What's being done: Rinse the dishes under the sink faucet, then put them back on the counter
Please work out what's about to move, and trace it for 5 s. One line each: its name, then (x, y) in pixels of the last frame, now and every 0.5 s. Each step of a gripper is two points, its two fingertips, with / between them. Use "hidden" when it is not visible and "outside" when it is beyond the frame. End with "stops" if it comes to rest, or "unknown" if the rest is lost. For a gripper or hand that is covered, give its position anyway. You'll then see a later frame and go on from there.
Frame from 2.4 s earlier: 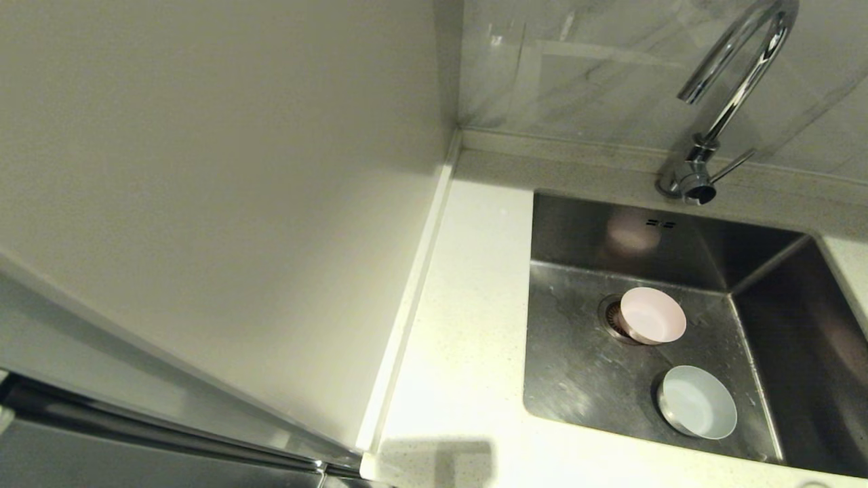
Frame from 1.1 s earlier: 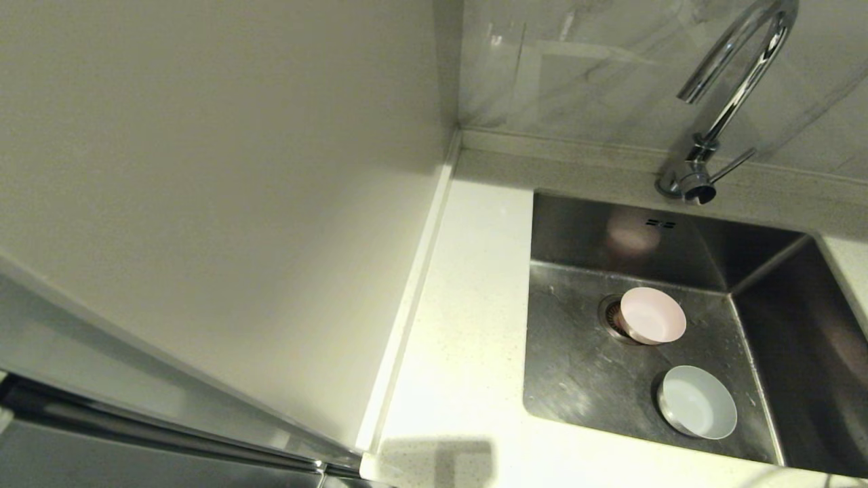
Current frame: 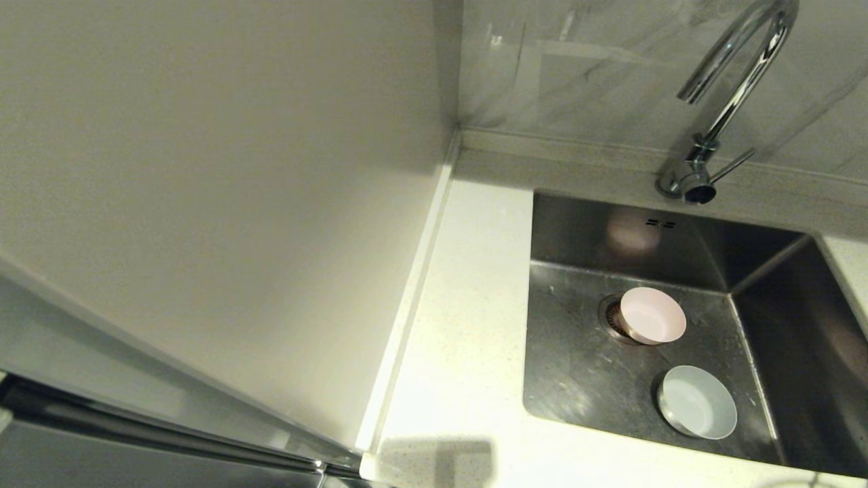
robot's right gripper: outside (794, 399)/(853, 365) (668, 295)/(729, 273) (686, 310)/(750, 293) (672, 340)/(731, 326) (665, 340)/(724, 330) (655, 333)/(715, 334) (657, 327)/(714, 337) (649, 327)/(702, 339) (654, 336)/(684, 344) (678, 333)/(683, 334)

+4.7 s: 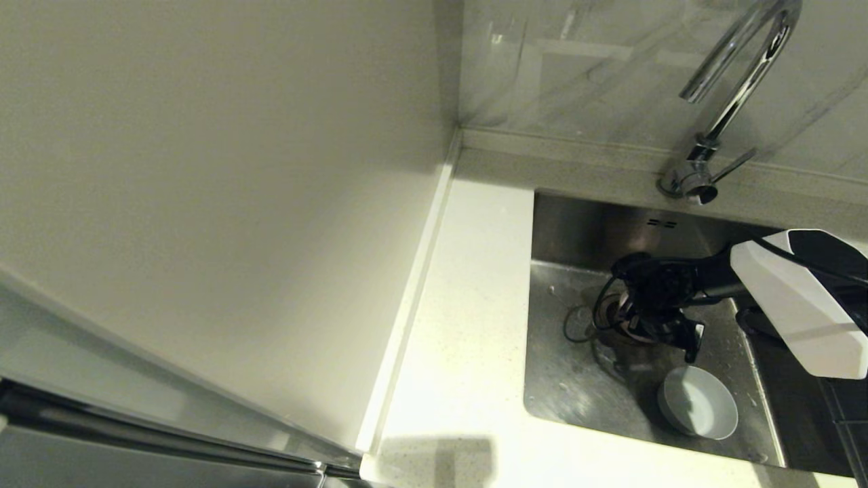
pink bowl: (652, 316) (662, 311) (702, 281) (764, 212) (827, 143) hidden hidden hidden (865, 304) (861, 277) (865, 252)
robot's right gripper: (664, 338)/(678, 342) (686, 328)/(690, 329) (735, 307)/(737, 307) (819, 276)/(822, 277) outside outside outside outside outside outside outside

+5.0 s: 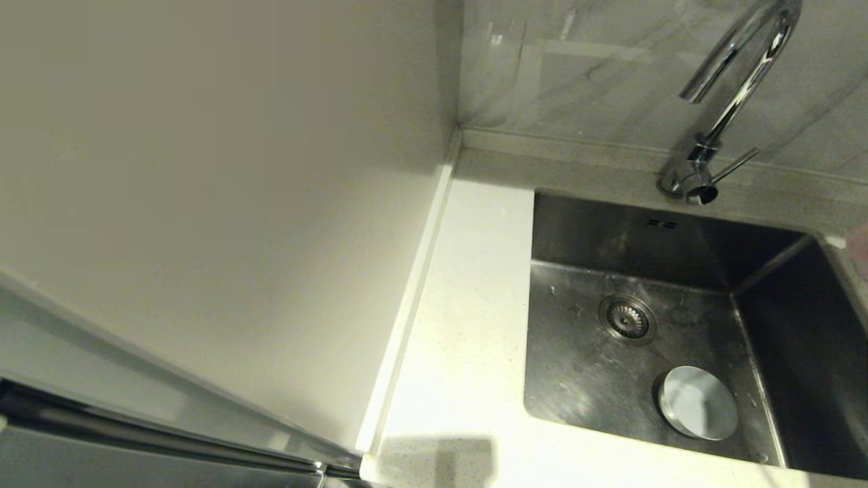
robot's right gripper: outside outside outside outside outside (791, 275)/outside (778, 366)/(863, 361) (725, 407)/(797, 400) (651, 391)/(716, 399) (616, 375)/(675, 388) (640, 367)/(702, 379)

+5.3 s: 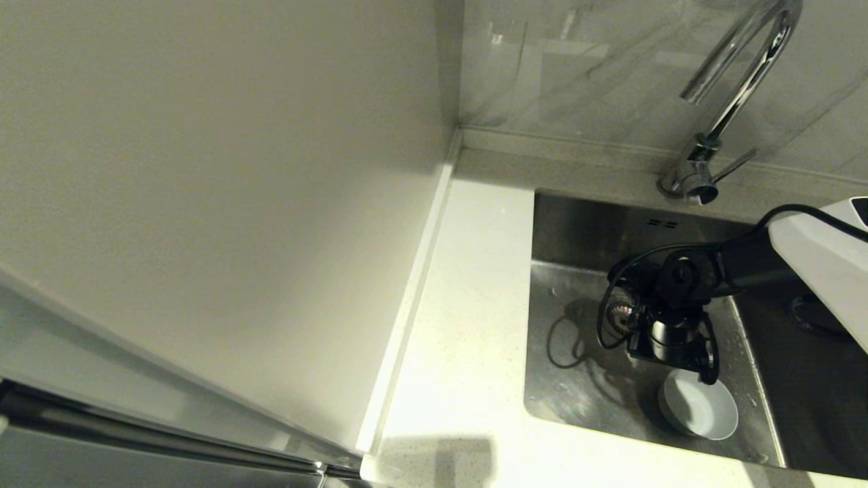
pale blue bowl: (697, 403) (697, 403) (697, 403) (701, 406) (723, 399) (746, 371) (713, 343) (689, 251) (692, 228) (749, 165) (773, 184)
robot's right gripper: (640, 362)/(701, 375) (649, 366)/(707, 378) (657, 373)/(714, 386) (663, 381)/(705, 390) (685, 382)/(686, 382) (704, 365)/(706, 366) (678, 324)/(680, 324) (637, 188)/(638, 191) (661, 198)/(661, 200) (740, 91)/(739, 94) (779, 118)/(778, 120)

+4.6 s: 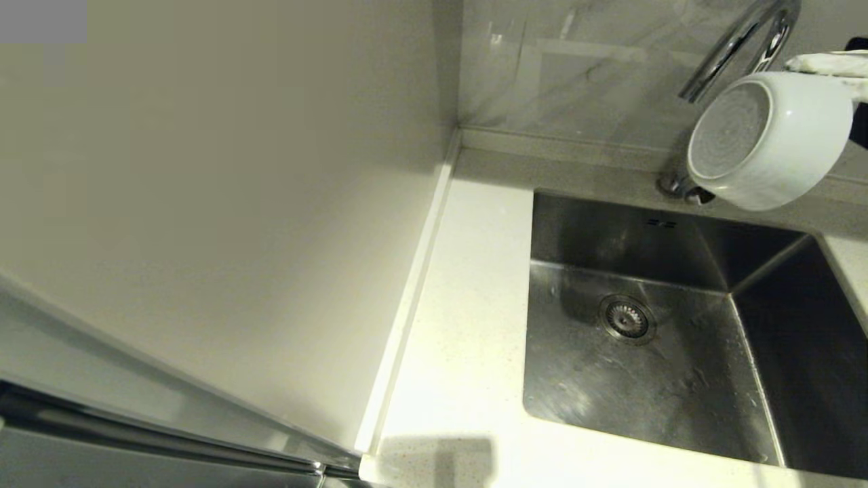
pale blue bowl: (770, 140) (774, 196) hidden hidden hidden hidden hidden hidden hidden hidden hidden
robot's right gripper: (771, 77)/(770, 80) (778, 139)/(778, 142) (843, 259)/(844, 260) outside outside outside outside outside outside outside outside

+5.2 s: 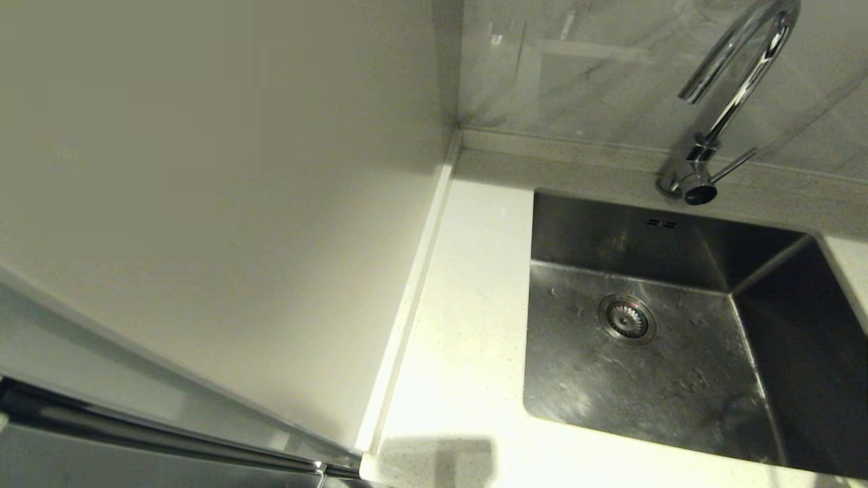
robot's right gripper: outside outside (865, 201)/outside outside outside outside outside outside outside outside outside

